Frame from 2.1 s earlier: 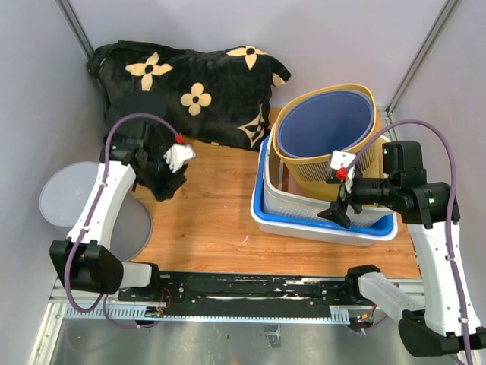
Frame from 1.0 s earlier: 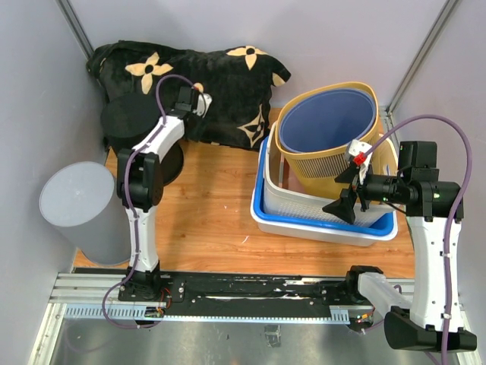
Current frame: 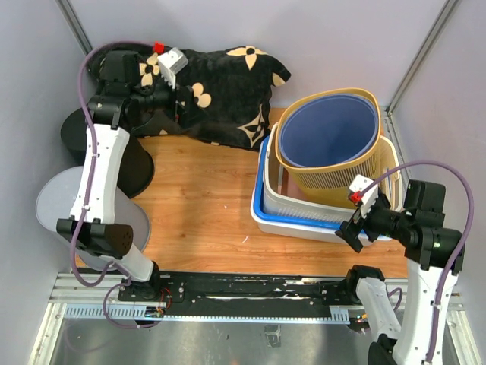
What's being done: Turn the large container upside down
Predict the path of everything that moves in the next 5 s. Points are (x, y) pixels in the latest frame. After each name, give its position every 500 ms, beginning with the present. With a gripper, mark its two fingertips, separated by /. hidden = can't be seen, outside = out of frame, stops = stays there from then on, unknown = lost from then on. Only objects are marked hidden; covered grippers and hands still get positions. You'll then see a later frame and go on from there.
blue plastic bucket: (329, 144) (329, 144) (329, 144) (327, 144) (322, 150) (317, 154) (317, 153) (318, 154) (319, 155) (331, 150) (334, 152)
yellow mesh basket: (329, 147) (329, 147) (329, 147) (328, 147) (324, 152) (321, 156) (322, 154) (324, 155) (326, 157) (337, 152) (340, 154)
stack of white and blue tubs: (326, 186) (326, 186) (326, 186) (326, 185) (326, 185) (326, 185) (326, 185) (326, 185) (327, 185) (334, 184) (338, 182)
robot's left gripper: (194, 99)/(210, 116) (273, 119)/(278, 151) (275, 113)/(275, 147) (293, 122)/(286, 156) (299, 146)/(288, 177) (282, 149)/(269, 181) (274, 149)/(261, 180) (283, 167)/(268, 193) (276, 182)/(272, 190) (290, 179)/(290, 180) (294, 179)/(291, 195)
robot's right gripper: (336, 230)/(354, 203) (328, 231)/(344, 205) (329, 230)/(345, 205) (329, 230)/(345, 205) (329, 230)/(345, 206) (328, 233)/(344, 209) (328, 231)/(344, 208) (328, 232)/(344, 209) (328, 232)/(345, 210) stops

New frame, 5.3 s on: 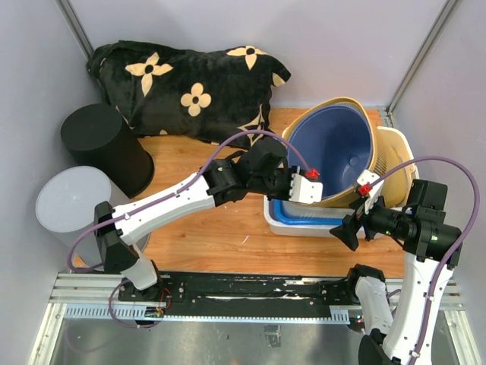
blue plastic bucket: (336, 153) (339, 148) (331, 128) (314, 102) (244, 79) (200, 158) (219, 210) (226, 211) stops
yellow mesh basket: (342, 154) (345, 149) (335, 132) (331, 135) (330, 139) stops
grey bin: (91, 217) (91, 217) (91, 217) (91, 217) (91, 217) (88, 224) (87, 228) (87, 228) (87, 228) (87, 228) (83, 231)
robot's left gripper: (300, 185)/(299, 194) (316, 186)/(316, 186) (301, 158)/(301, 159) (288, 112)/(288, 113) (207, 28)/(208, 29) (144, 62)/(144, 62) (215, 139)/(215, 139) (160, 109)/(187, 125) (141, 128)/(170, 137) (125, 151)/(156, 151) (108, 170)/(137, 162)
robot's right gripper: (331, 229)/(349, 206) (333, 226)/(351, 203) (337, 224)/(358, 200) (339, 221)/(359, 198) (339, 221)/(360, 197) (340, 218)/(361, 196) (331, 222)/(349, 194) (327, 190)/(365, 154) (389, 128)/(423, 104) (362, 55)/(393, 46) (286, 107)/(310, 84)

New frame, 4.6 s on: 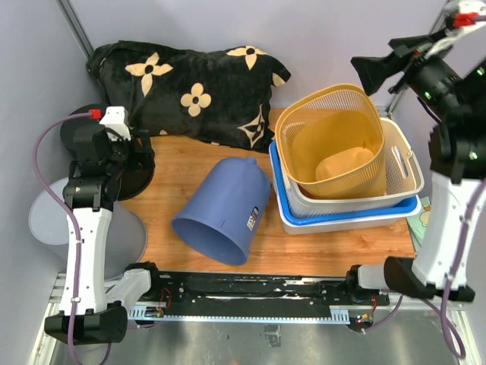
blue plastic bucket: (223, 211) (224, 211) (225, 211) (226, 211) (226, 211) (227, 208) (229, 205) (230, 203) (233, 211) (241, 232) (258, 247)
yellow mesh basket: (331, 141) (331, 141) (331, 141) (331, 140) (330, 138) (331, 138) (332, 137) (333, 136) (339, 136) (349, 136) (353, 137)
stack of white and blue tubs: (344, 175) (344, 175) (344, 175) (344, 175) (344, 175) (344, 175) (344, 175) (345, 175) (350, 175) (358, 175) (360, 175)
robot's left gripper: (121, 152)/(153, 151) (105, 171)/(134, 164) (109, 173)/(138, 168) (131, 155)/(159, 161) (172, 142)/(189, 174) (198, 211)/(197, 244) (196, 200)/(200, 231) (197, 183)/(208, 201) (199, 185)/(200, 186) (218, 207)/(218, 209) (226, 232)/(226, 233)
robot's right gripper: (356, 56)/(391, 41) (261, 123)/(282, 100) (263, 216)/(261, 177) (320, 248)/(317, 210) (325, 228)/(331, 197) (327, 221)/(336, 195) (328, 217)/(339, 193) (327, 219)/(339, 195) (328, 218)/(340, 195) (328, 222)/(340, 198) (328, 223)/(340, 198)

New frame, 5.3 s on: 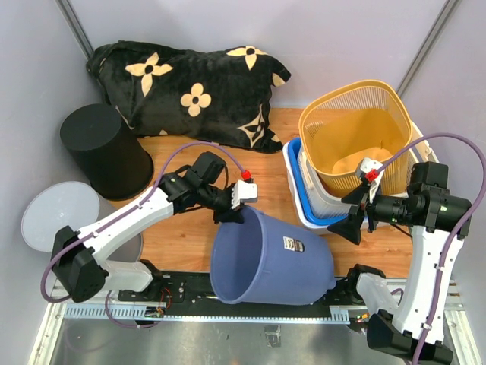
blue plastic bucket: (270, 258) (290, 227) (298, 213) (297, 211) (297, 211) (297, 211) (297, 211) (297, 211) (298, 214) (299, 218) (297, 218)
yellow mesh basket: (355, 138) (357, 123) (355, 115) stops
stack of white and blue tubs: (361, 175) (367, 158) (364, 157) stops
robot's left gripper: (242, 218)/(242, 220) (254, 193)/(255, 196) (222, 175)/(228, 186) (206, 156)/(221, 178) (194, 138)/(208, 157) (216, 185)/(220, 194) (227, 186)/(238, 193) (240, 192)/(250, 201) (253, 200)/(259, 211) (259, 209)/(259, 209) (255, 211)/(255, 211)

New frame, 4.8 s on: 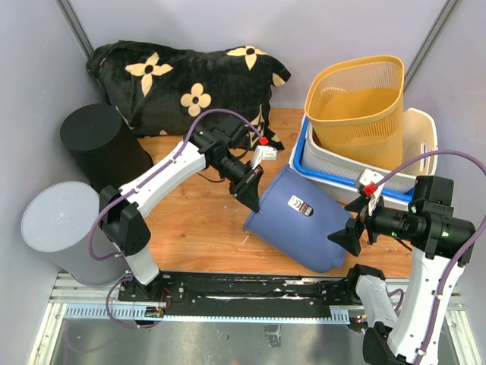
blue plastic bucket: (300, 220) (282, 207) (251, 184) (240, 177) (227, 169) (226, 155) (248, 158) (248, 159) (248, 159) (237, 159) (204, 158)
robot's left gripper: (259, 210)/(259, 210) (231, 186)/(231, 187) (203, 178)/(203, 178) (193, 193)/(193, 193) (189, 203)/(194, 198) (184, 188)/(193, 184) (185, 169)/(203, 182) (218, 96)/(241, 123) (281, 126)/(284, 153) (281, 132)/(286, 156) (228, 126)/(240, 148)
robot's right gripper: (329, 235)/(344, 208) (329, 235)/(345, 208) (329, 234)/(345, 207) (329, 233)/(345, 207) (329, 233)/(345, 207) (329, 233)/(345, 207) (329, 232)/(344, 206) (328, 233)/(343, 205) (328, 240)/(344, 211) (326, 241)/(341, 212) (323, 241)/(335, 211)

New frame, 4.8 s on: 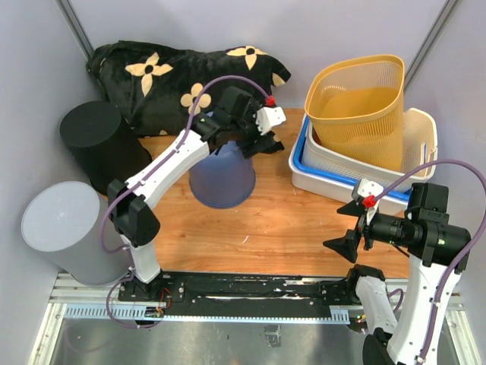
blue plastic bucket: (221, 160) (178, 156) (176, 160) (178, 162) (178, 162) (178, 162) (178, 162) (180, 158) (185, 148) stops
robot's left gripper: (250, 128)/(259, 151) (201, 117)/(215, 136) (193, 119)/(214, 138) (134, 131)/(167, 150) (168, 185)/(190, 199) (143, 180)/(170, 184) (148, 180)/(174, 184) (153, 175)/(179, 180) (126, 153)/(156, 158) (108, 121)/(145, 125) (115, 98)/(152, 110)
robot's right gripper: (324, 241)/(336, 211) (322, 243)/(334, 211) (322, 242)/(335, 211) (323, 238)/(336, 208) (322, 236)/(336, 207) (323, 235)/(337, 206) (323, 235)/(337, 206) (323, 235)/(338, 206) stops

